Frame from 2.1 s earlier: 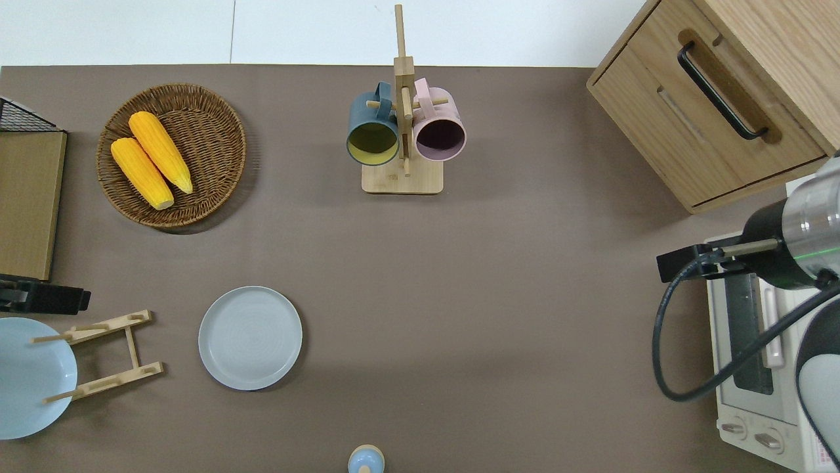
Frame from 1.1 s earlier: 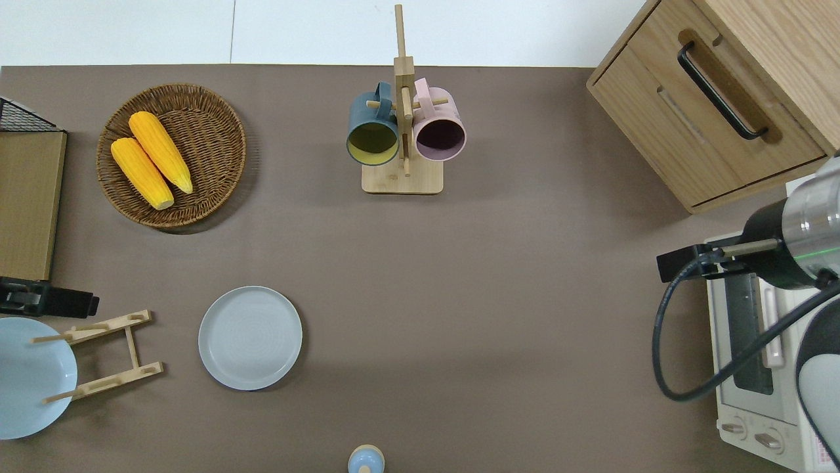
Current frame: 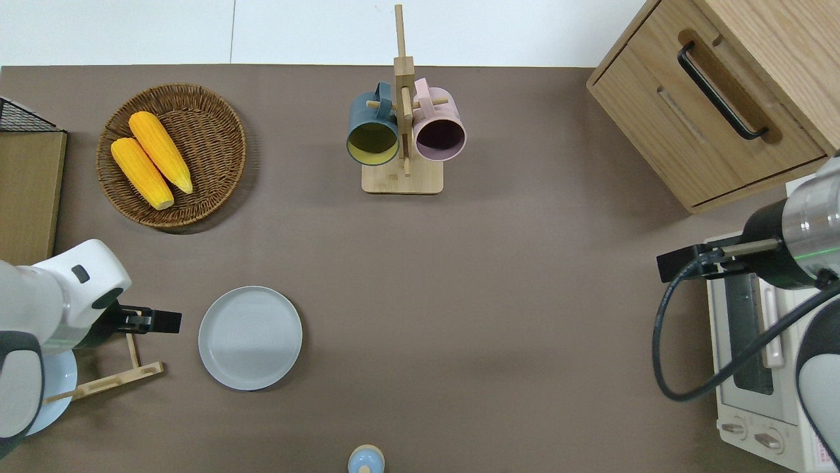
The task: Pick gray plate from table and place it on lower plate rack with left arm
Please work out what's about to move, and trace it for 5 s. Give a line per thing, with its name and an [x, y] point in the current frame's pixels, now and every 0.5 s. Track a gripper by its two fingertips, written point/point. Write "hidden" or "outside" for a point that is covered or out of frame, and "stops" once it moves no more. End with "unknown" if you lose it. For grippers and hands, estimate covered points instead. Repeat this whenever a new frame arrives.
gray plate: [251, 338] [251, 338] [251, 338] [251, 338] [251, 338] [252, 338] [261, 340] [262, 343] [259, 348] [253, 354] [242, 359]
robot's left gripper: [175, 324]/[117, 321] [207, 338]/[154, 335] [224, 347]/[174, 344] [231, 345]/[183, 343] [236, 344]/[190, 341] [240, 345]/[198, 342] [222, 339]/[215, 339] [221, 340]/[215, 340] [211, 345]/[209, 345] [202, 351]/[200, 351] [188, 356]/[186, 355]

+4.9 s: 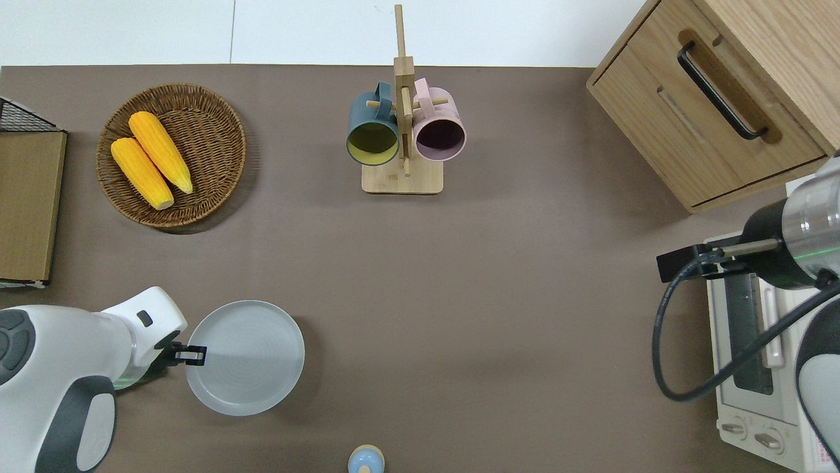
gray plate: [245, 357] [216, 366] [175, 376] [111, 379] [82, 377] [56, 374] [38, 371] [46, 365] [57, 362] [72, 358] [86, 355]
robot's left gripper: [191, 355]/[189, 355] [156, 362]/[153, 362] [106, 372]/[103, 372] [37, 387]/[33, 388] outside outside outside outside outside [18, 384]/[15, 385] [49, 380]/[47, 381]

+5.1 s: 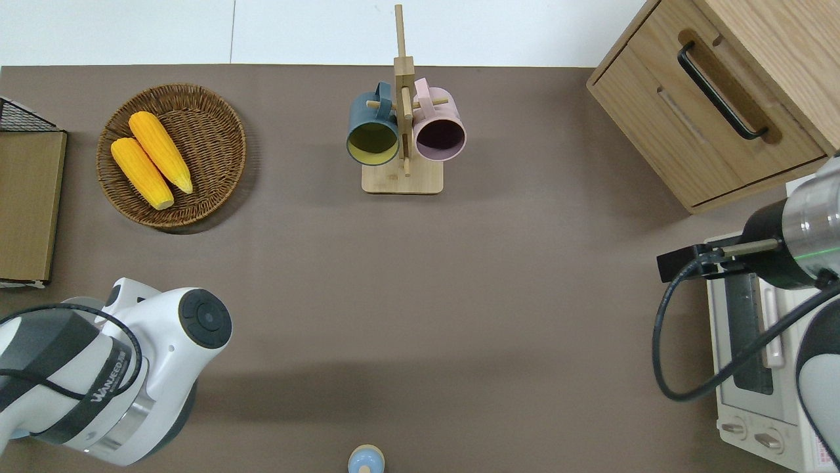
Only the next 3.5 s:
robot's left gripper: [51, 379]/[49, 381] [58, 373]/[36, 384] [81, 357]/[17, 389] [102, 330]/[34, 365] [124, 310]/[44, 342] [165, 311]/[80, 332] [169, 316]/[83, 323] [165, 319]/[79, 324]

